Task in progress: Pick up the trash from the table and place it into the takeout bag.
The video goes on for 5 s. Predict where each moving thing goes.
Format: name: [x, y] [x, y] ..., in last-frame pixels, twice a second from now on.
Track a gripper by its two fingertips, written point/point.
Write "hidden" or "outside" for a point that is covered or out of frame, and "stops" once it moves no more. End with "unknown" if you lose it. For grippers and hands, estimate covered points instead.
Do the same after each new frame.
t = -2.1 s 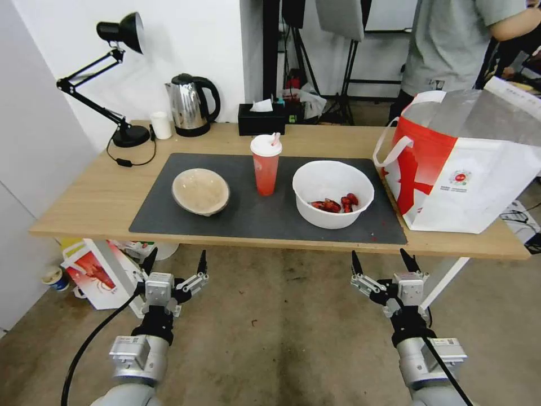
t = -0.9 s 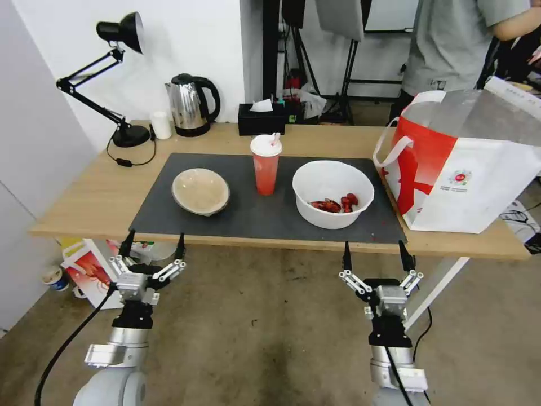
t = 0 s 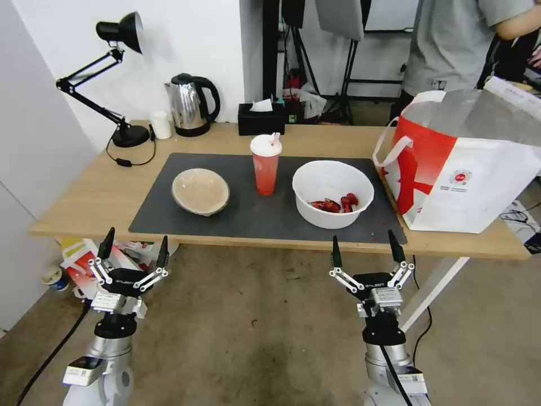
robot's left gripper: [115, 229]/[165, 237] [125, 228]/[174, 239] [120, 232]/[170, 242] [118, 236]/[168, 246] [119, 238]/[168, 249] [128, 238]/[177, 251] [128, 240]/[177, 253] [125, 241]/[174, 253] [124, 241]/[173, 254] [122, 241]/[171, 253] [124, 238]/[172, 250]
robot's right gripper: [387, 232]/[334, 237] [391, 228]/[337, 234] [378, 197]/[330, 215] [368, 174]/[331, 203] [360, 188]/[332, 220] [354, 191]/[329, 221] [343, 178]/[320, 207] [336, 192]/[314, 219] [333, 200]/[313, 226] [329, 201]/[310, 226] [320, 201]/[311, 214]

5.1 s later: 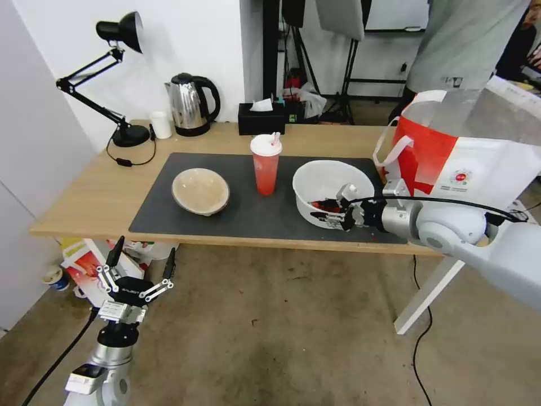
white plastic bowl with red food scraps: [333, 194] [335, 194] [336, 192] [335, 187] [329, 181] [324, 153] [336, 122] [352, 90] [382, 62] [429, 66] [453, 80]
robot's left gripper: [125, 238]/[173, 249] [122, 237]/[170, 248] [122, 235]/[170, 246] [123, 234]/[171, 245] [122, 235]/[171, 246] [125, 235]/[173, 247] [129, 236]/[176, 247] [131, 235]/[177, 247] [133, 236]/[178, 248] [136, 235]/[182, 247] [139, 236]/[183, 249]
robot's right gripper: [319, 205]/[312, 214] [317, 218]/[317, 218] [321, 203]/[321, 204] [322, 191]/[322, 191] [317, 187]/[317, 187] [311, 164]/[311, 164] [321, 129]/[321, 129] [342, 98]/[342, 98] [372, 64]/[372, 64] [420, 68]/[420, 68] [441, 83]/[441, 83]

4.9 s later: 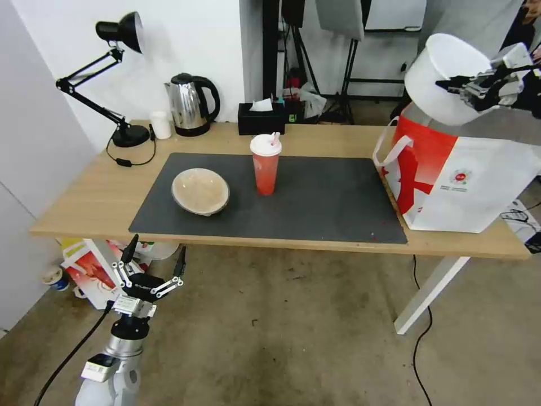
white plastic bowl with red food scraps: [449, 79] [468, 85] [472, 86] [463, 109] [454, 132] [449, 145] stops
robot's right gripper: [438, 82]/[438, 82] [454, 87]/[454, 87] [459, 89]/[458, 89] [464, 85]/[449, 97] [469, 77]/[434, 105] [428, 43]/[384, 72] [384, 61]/[336, 93] [362, 98]/[314, 124] [357, 140]/[308, 161] [365, 167]/[314, 182] [390, 188]/[333, 193]

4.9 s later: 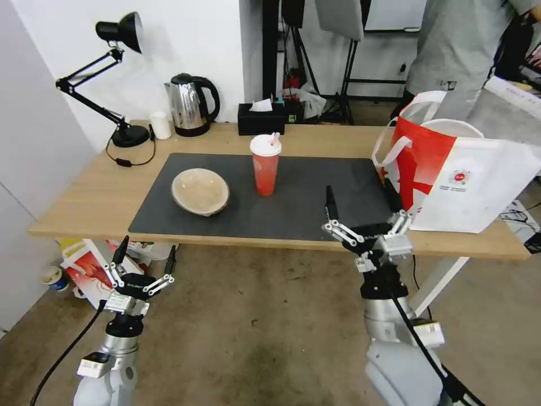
robot's left gripper: [129, 237]/[173, 247] [129, 238]/[173, 247] [126, 239]/[170, 248] [126, 239]/[170, 247] [130, 240]/[174, 250] [134, 241]/[177, 251] [139, 241]/[182, 252] [135, 242]/[178, 253] [134, 243]/[177, 253] stops
robot's right gripper: [387, 182]/[330, 189] [389, 210]/[332, 213] [380, 236]/[325, 238] [377, 241]/[321, 243] [358, 199]/[306, 207] [342, 169]/[300, 182] [327, 161]/[292, 174] [308, 158]/[276, 171] [305, 154]/[274, 166] [291, 158]/[262, 170] [287, 155]/[258, 166]

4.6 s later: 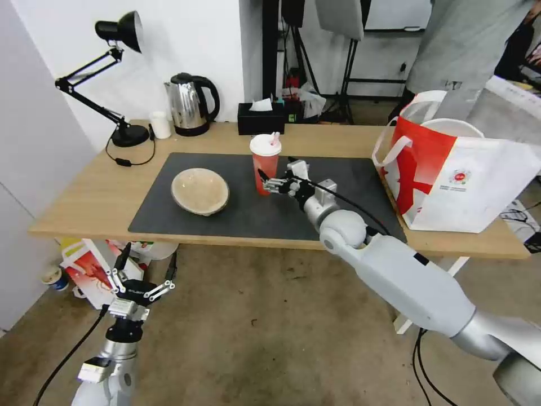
red drink cup with white lid: [265, 164] [265, 164] [264, 163] [266, 162] [271, 160] [278, 158] [315, 164] [347, 119] [402, 58] [467, 24] [489, 29]
robot's right gripper: [288, 158]/[259, 170] [285, 155]/[257, 166] [279, 158]/[252, 168] [277, 159]/[251, 168] [272, 160]/[259, 164] [272, 161]/[269, 162] [310, 167]/[309, 167] [333, 125]/[331, 125] [380, 70]/[379, 70] [452, 25]/[450, 26] [474, 29]/[472, 29]

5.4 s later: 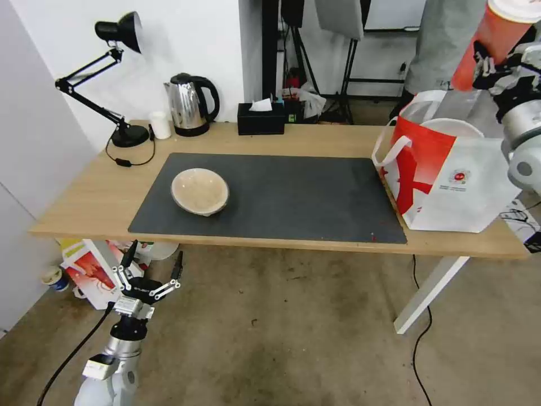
red drink cup with white lid: [496, 36] [503, 46] [477, 74] [466, 97] hidden hidden hidden hidden hidden hidden hidden
robot's right gripper: [480, 41]/[478, 41] [487, 52]/[485, 53] [490, 58]/[463, 61] [495, 64]/[445, 69] [496, 60]/[443, 68] [485, 50]/[430, 60] [454, 61]/[398, 71] [428, 75]/[369, 85] [398, 154]/[344, 161] [416, 201]/[358, 201] [406, 232]/[350, 233]

